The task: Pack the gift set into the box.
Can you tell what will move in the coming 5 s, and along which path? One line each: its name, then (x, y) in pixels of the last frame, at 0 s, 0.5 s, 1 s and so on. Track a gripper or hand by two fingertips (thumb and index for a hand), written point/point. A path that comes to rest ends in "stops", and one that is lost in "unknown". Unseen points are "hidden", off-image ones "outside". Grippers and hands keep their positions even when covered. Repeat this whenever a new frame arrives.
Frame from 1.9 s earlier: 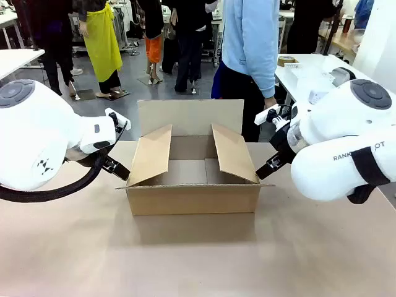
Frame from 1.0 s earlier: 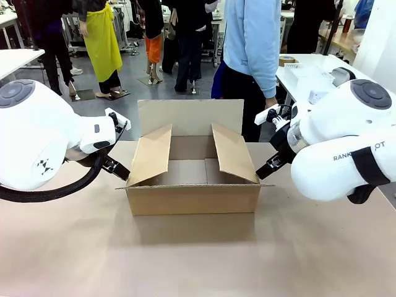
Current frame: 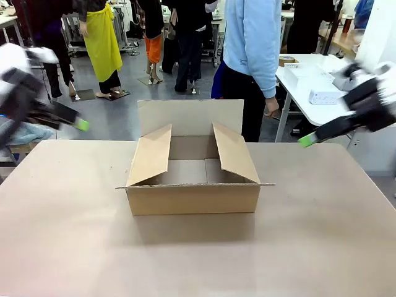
hand on the left: (277, 114)/(270, 118) (276, 114)/(270, 118) (270, 114)/(264, 118) (266, 115)/(259, 120) (272, 115)/(265, 119) (269, 114)/(263, 118) (262, 113)/(257, 118) (263, 114)/(258, 118) (267, 114)/(262, 119) (263, 114)/(258, 118) (259, 114)/(254, 118)
hand on the right: outside outside (324, 68)/(331, 72) (326, 57)/(334, 55) (299, 67)/(304, 70) (307, 68)/(313, 72) (325, 65)/(332, 69) (324, 62)/(332, 65) (312, 59)/(319, 59) (321, 66)/(328, 67) (330, 72)/(337, 74)
robot's left gripper: (86, 129)/(63, 127) outside outside outside (57, 144)/(56, 154) (57, 142)/(56, 153) (139, 124)/(115, 136) (169, 130)/(140, 139) (179, 117)/(144, 122) (180, 136)/(147, 130) (185, 153)/(155, 147)
robot's right gripper: (316, 141)/(300, 144) outside outside outside (304, 146)/(306, 141) (284, 146)/(287, 151) (240, 119)/(241, 141) (241, 125)/(242, 146) stops

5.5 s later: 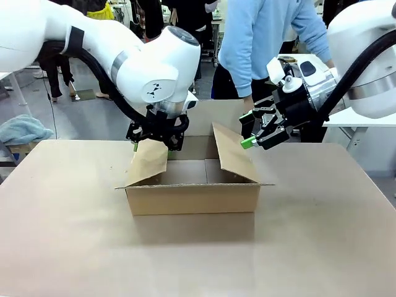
brown cardboard box: (193, 165) (190, 164) (186, 164) stops
white perforated plastic basket: (309, 76) (309, 76) (309, 76) (309, 76) (309, 76) (309, 76) (304, 76) (297, 75) hidden hidden (286, 67)
hand on the left: (255, 113)/(250, 118) (265, 114)/(260, 118) (273, 115)/(268, 119) (271, 116)/(266, 119) (263, 116)/(258, 120) (272, 116)/(266, 121) (278, 114)/(272, 119) (276, 113)/(270, 118) outside outside (273, 72)/(275, 83)
hand on the right: (339, 78)/(346, 82) (322, 68)/(329, 71) (309, 62)/(317, 63) (319, 66)/(329, 67) (318, 75)/(326, 79) outside outside outside (297, 82)/(306, 89) (285, 71)/(295, 71) (277, 62)/(288, 58)
robot's left gripper: (167, 157)/(138, 149) (154, 148)/(123, 143) (130, 136)/(97, 138) (105, 149)/(74, 161) (105, 153)/(75, 165) stops
robot's right gripper: (241, 123)/(242, 144) (241, 123)/(242, 144) (241, 123)/(242, 144) (241, 123)/(242, 144) (240, 124)/(241, 145) (243, 134)/(235, 144) (264, 127)/(239, 125) (255, 124)/(229, 123) (224, 122)/(195, 125) (225, 142)/(196, 147) (244, 137)/(216, 143)

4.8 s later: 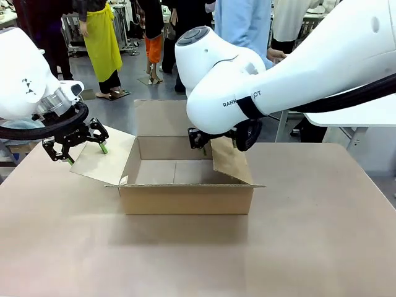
white perforated plastic basket: (286, 67) hidden (266, 93) (267, 97) (247, 84) (222, 67) (200, 67) (191, 133) (188, 163) (188, 168) (188, 168)
grey CAMPUS pencil case: hidden hidden (267, 85) (269, 89) (249, 75) (224, 57) (202, 56) (194, 126) (190, 157) (191, 163) (191, 163)
small white rectangular case: hidden hidden hidden (282, 98) hidden hidden hidden (204, 168) (204, 172) (204, 178) (204, 178)
hand on the left: (282, 69)/(283, 79) (260, 76)/(262, 89) (247, 80)/(249, 94) (244, 84)/(246, 97) (217, 69)/(215, 81) (184, 48)/(177, 59) (155, 45)/(146, 56) (146, 118)/(138, 128) (137, 119)/(134, 127) (128, 73)/(134, 76) (150, 123)/(147, 131)
hand on the right: (277, 62)/(288, 58) outside outside (282, 74)/(288, 84) (272, 63)/(278, 74) (260, 49)/(266, 62) (248, 51)/(254, 65) (236, 117)/(244, 129) (240, 116)/(240, 124) (256, 70)/(241, 74) (234, 118)/(238, 126)
robot's left gripper: (104, 152)/(74, 164) (104, 152)/(74, 164) (104, 152)/(74, 164) (104, 152)/(74, 164) (104, 152)/(74, 164) (104, 152)/(74, 164) (104, 152)/(74, 164) (104, 152)/(74, 164) (104, 152)/(74, 164) (104, 152)/(74, 164) (93, 122)/(66, 140)
robot's right gripper: (234, 146)/(205, 152) (259, 125)/(230, 131) (293, 124)/(262, 125) (293, 142)/(267, 136) (298, 134)/(270, 130) (298, 135)/(270, 131) (298, 135)/(270, 131) (298, 135)/(270, 131) (298, 135)/(270, 131) (298, 135)/(270, 131) (293, 118)/(268, 109)

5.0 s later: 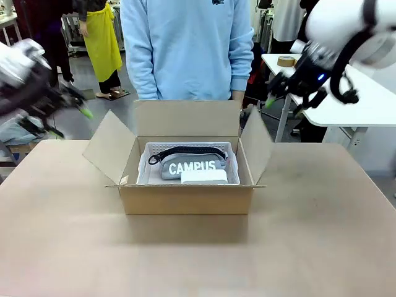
brown cardboard box: (184, 163) (183, 163) (183, 163) (184, 163) (186, 165) (186, 174) (187, 176) (184, 178) (194, 184) (192, 185) (191, 185)
hand on the left: (150, 123)/(147, 131) (144, 126)/(140, 134) (144, 129)/(140, 137) (145, 136)/(141, 145) (148, 142)/(147, 150) (112, 143)/(131, 160) (145, 163)/(143, 176) (158, 169)/(149, 191) (164, 151)/(148, 171) (169, 145)/(149, 160) (170, 145)/(149, 159)
hand on the right: (234, 118)/(238, 126) (232, 123)/(237, 132) (234, 129)/(239, 138) (233, 133)/(237, 142) (231, 141)/(232, 148) (226, 141)/(247, 154) (225, 141)/(217, 142) (209, 143)/(215, 144) (222, 164)/(235, 173) (226, 171)/(239, 185) (219, 149)/(234, 163)
robot's left gripper: (93, 122)/(66, 140) outside/(8, 123) (0, 82)/(8, 118) stops
robot's right gripper: (293, 118)/(268, 109) (342, 108)/(339, 79) (336, 102)/(332, 72) stops

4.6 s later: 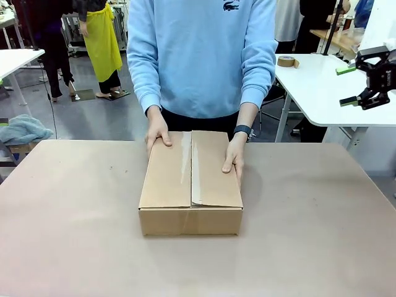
hand on the right: (226, 171)/(239, 186) (217, 143)/(233, 157) (218, 143)/(234, 158) (218, 143)/(234, 158) (218, 143)/(234, 158) (218, 143)/(235, 158) (218, 143)/(234, 158) (218, 143)/(234, 158) (218, 143)/(234, 158) (218, 144)/(234, 158) (219, 140)/(233, 153)
robot's left gripper: (0, 83)/(7, 120) (14, 77)/(21, 113) (154, 72)/(147, 89) (148, 75)/(140, 88) (158, 106)/(155, 108) (171, 142)/(168, 122) (180, 170)/(179, 147) (172, 174)/(172, 154) (166, 175)/(167, 157) stops
robot's right gripper: (339, 104)/(335, 75) (327, 101)/(323, 73) (217, 107)/(210, 95) (217, 108)/(210, 96) (217, 108)/(211, 98) (216, 118)/(216, 115) (212, 143)/(214, 155) (210, 154)/(210, 170) (213, 155)/(214, 170) stops

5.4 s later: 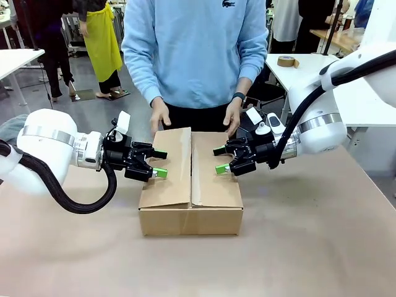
brown tape roll: (286, 61) (286, 61) (286, 61) (282, 58) (257, 67) (212, 90) (205, 90) (198, 100) (193, 109) (193, 112) (193, 113)
hand on the left: (170, 124)/(155, 134) (199, 117)/(187, 124) (228, 109)/(220, 114) (251, 86)/(246, 93) (243, 74)/(241, 81) (201, 85)/(201, 90) (187, 100)/(186, 111) (190, 179)/(186, 187) (197, 219)/(193, 229) (201, 220)/(191, 230) (208, 220)/(191, 225)
hand on the right: (225, 124)/(229, 135) (246, 97)/(252, 103) (268, 70)/(276, 71) (275, 54)/(286, 53) (253, 59)/(264, 62) (209, 75)/(218, 90) (205, 72)/(204, 85) (196, 85)/(187, 92) (190, 97)/(181, 102) (190, 99)/(181, 105) (190, 100)/(181, 106)

